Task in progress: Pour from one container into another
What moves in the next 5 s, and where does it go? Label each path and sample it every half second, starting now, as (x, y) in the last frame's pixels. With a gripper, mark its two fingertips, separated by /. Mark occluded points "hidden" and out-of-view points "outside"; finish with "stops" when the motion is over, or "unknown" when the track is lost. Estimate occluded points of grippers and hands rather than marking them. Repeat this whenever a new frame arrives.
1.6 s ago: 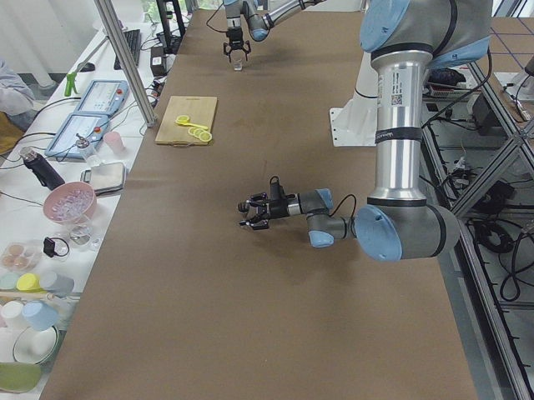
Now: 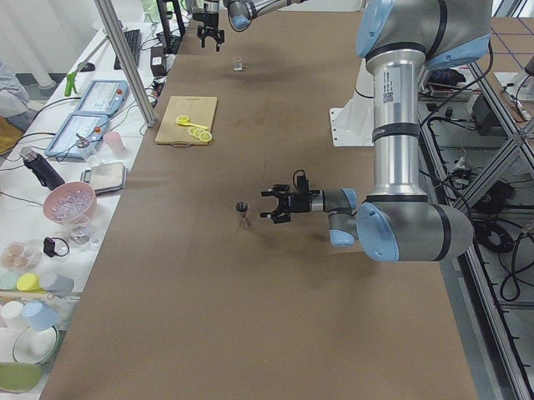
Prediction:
robot's left gripper: (262, 213)/(264, 194) (280, 193)/(282, 174) (278, 158)/(281, 142) (239, 149)/(246, 133) (214, 180)/(220, 161) (212, 235)/(210, 210) (226, 262)/(222, 235) (220, 297)/(232, 270) (233, 305)/(240, 274) (234, 302)/(240, 271) (233, 302)/(237, 270)
robot's right gripper: (217, 50)/(204, 46) (214, 28)/(206, 22) (220, 16)/(215, 10) (225, 8)/(224, 2) (244, 2)/outside outside (255, 3)/outside stops

